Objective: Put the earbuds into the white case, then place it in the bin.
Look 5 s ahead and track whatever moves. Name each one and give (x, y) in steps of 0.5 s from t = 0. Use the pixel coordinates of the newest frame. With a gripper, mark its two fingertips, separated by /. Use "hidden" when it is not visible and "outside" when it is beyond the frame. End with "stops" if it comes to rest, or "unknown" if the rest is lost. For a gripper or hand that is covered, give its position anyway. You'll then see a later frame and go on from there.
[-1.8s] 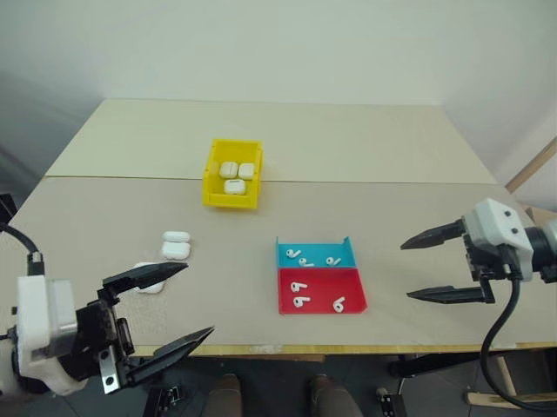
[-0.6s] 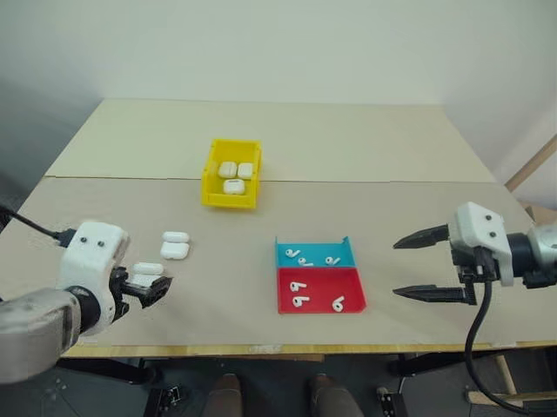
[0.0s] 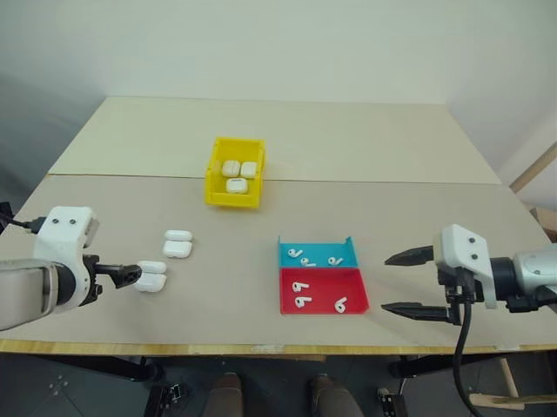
white earbud case with open lid: (150, 277) (150, 277) (150, 277) (150, 277) (150, 277) (150, 276) (151, 275) (157, 262) (181, 227) (197, 228) (202, 242)
left gripper: (128, 281)/(142, 270) (144, 283)/(157, 276) (149, 285)/(165, 280) (153, 285)/(169, 281) (154, 284)/(170, 281) (155, 284)/(170, 281) (156, 283)/(169, 281) (163, 272)/(174, 269) (179, 228)/(203, 243) (193, 221)/(222, 254) (197, 235)/(223, 267)
right gripper: (384, 262)/(380, 306) (387, 262)/(381, 306) (389, 263)/(382, 305) (391, 264)/(381, 305) (391, 262)/(382, 304) (392, 263)/(382, 305) (392, 265)/(382, 306) (393, 265)/(383, 307) (396, 247)/(389, 291) (395, 246)/(390, 291) (368, 265)/(385, 320)

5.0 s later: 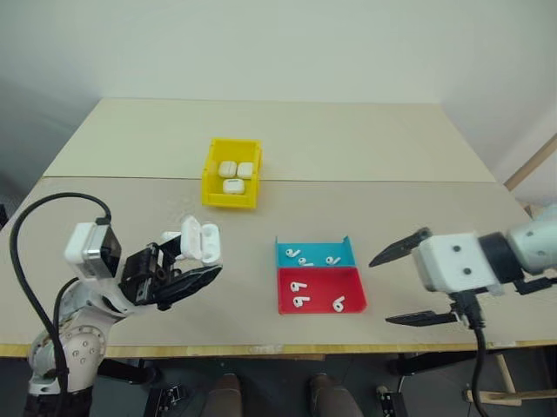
white earbud case with open lid: (202, 242) (208, 251) (213, 260) (214, 262) (215, 263) (215, 263) stops
left gripper: (197, 235)/(223, 267) (204, 242)/(228, 278) (211, 248)/(232, 288) (211, 250)/(233, 290) (213, 250)/(234, 289) (214, 251)/(235, 289) stops
right gripper: (368, 265)/(385, 320) (338, 275)/(358, 317) (308, 286)/(331, 315) (314, 291)/(333, 313) (323, 295)/(338, 313) (325, 298)/(339, 313) (326, 299)/(339, 312) stops

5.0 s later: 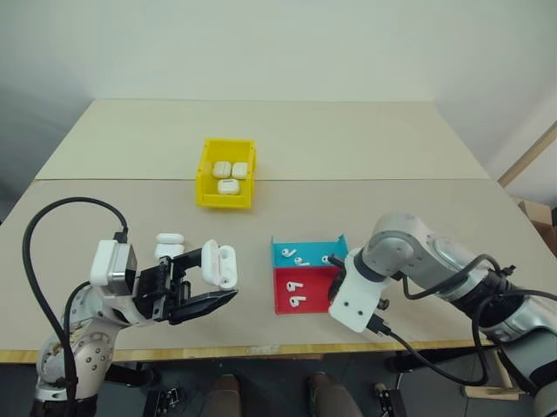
white earbud case with open lid: (219, 264) (219, 264) (219, 264) (223, 261) (241, 257) (260, 259) (264, 261) stops
white earbud: hidden hidden hidden hidden (321, 207) (305, 211) (283, 235) (272, 241) (271, 243) (271, 248) (273, 251)
left gripper: (217, 252)/(238, 291) (217, 252)/(238, 290) (217, 252)/(238, 290) (221, 248)/(243, 288) (239, 244)/(260, 285) (258, 245)/(277, 289) (262, 246)/(282, 291) (263, 247)/(283, 293) stops
right gripper: (330, 301)/(339, 309) (330, 301)/(339, 309) (330, 295)/(338, 304) (326, 254)/(330, 267) (317, 197)/(314, 215) (299, 201)/(297, 220) (276, 226)/(276, 245) (266, 229)/(266, 250) (264, 232)/(264, 252) (264, 238)/(264, 258) (265, 232)/(266, 267)

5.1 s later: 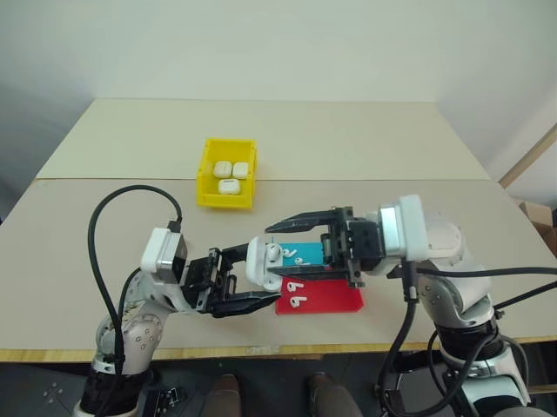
white earbud case with open lid: (265, 264) (263, 263) (229, 273) (203, 296) (203, 302) (206, 299) (210, 297) (211, 296) stops
white earbud: (273, 252) (271, 252) (237, 263) (211, 285) (211, 291) (213, 288) (216, 286) (218, 286) stops
left gripper: (263, 248)/(281, 295) (261, 248)/(280, 294) (228, 260)/(246, 302) (203, 281)/(219, 323) (203, 286)/(219, 328) (206, 284)/(222, 325) (209, 282)/(226, 323) (210, 282)/(227, 322) stops
right gripper: (265, 230)/(266, 269) (299, 188)/(295, 216) (306, 223)/(307, 246) (301, 237)/(304, 258) (295, 241)/(299, 262) (291, 244)/(297, 262) (286, 246)/(295, 262) stops

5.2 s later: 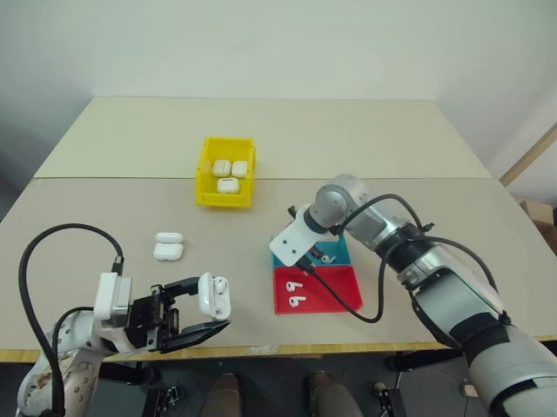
white earbud case with open lid: (215, 296) (215, 295) (215, 295) (215, 296) (218, 297) (224, 297) (228, 296) stops
white earbud: (221, 285) (221, 283) (221, 283) (222, 284) (224, 286) (230, 285) (234, 285) stops
left gripper: (213, 281)/(231, 321) (214, 280)/(231, 320) (214, 280)/(231, 320) (214, 281)/(232, 322) (217, 281)/(234, 322) (223, 281)/(239, 322) (227, 281)/(244, 321) stops
right gripper: (285, 248)/(291, 258) (285, 248)/(291, 258) (286, 249)/(291, 258) (288, 246)/(292, 255) (294, 237)/(297, 250) (297, 238)/(294, 252) (298, 239)/(292, 252) stops

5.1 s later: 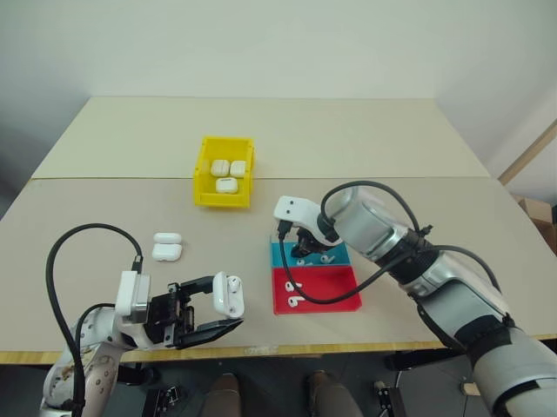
white earbud case with open lid: (229, 295) (229, 295) (229, 295) (229, 295) (229, 295) (229, 289) (239, 267) (262, 253) (267, 251) (273, 250) (280, 249)
white earbud: (234, 284) (234, 284) (234, 285) (234, 285) (234, 285) (235, 278) (245, 256) (268, 242) (273, 241) (279, 239) (287, 237)
white earbud: hidden hidden hidden hidden hidden hidden (303, 188) (307, 193) (302, 220) (296, 236) (289, 248)
left gripper: (228, 281)/(244, 321) (228, 281)/(244, 321) (228, 281)/(244, 321) (228, 281)/(244, 321) (228, 281)/(244, 321) (228, 275)/(245, 314) (237, 254)/(256, 293) (258, 240)/(279, 280) (264, 238)/(286, 280) (270, 236)/(292, 279) (277, 236)/(299, 279)
right gripper: (297, 243)/(291, 255) (299, 244)/(293, 255) (298, 244)/(293, 256) (297, 245)/(292, 254) (297, 245)/(293, 253) (298, 226)/(294, 234) (305, 183)/(296, 193) (310, 185)/(299, 199) (302, 212)/(295, 230) (295, 226)/(290, 246) (287, 237)/(284, 258)

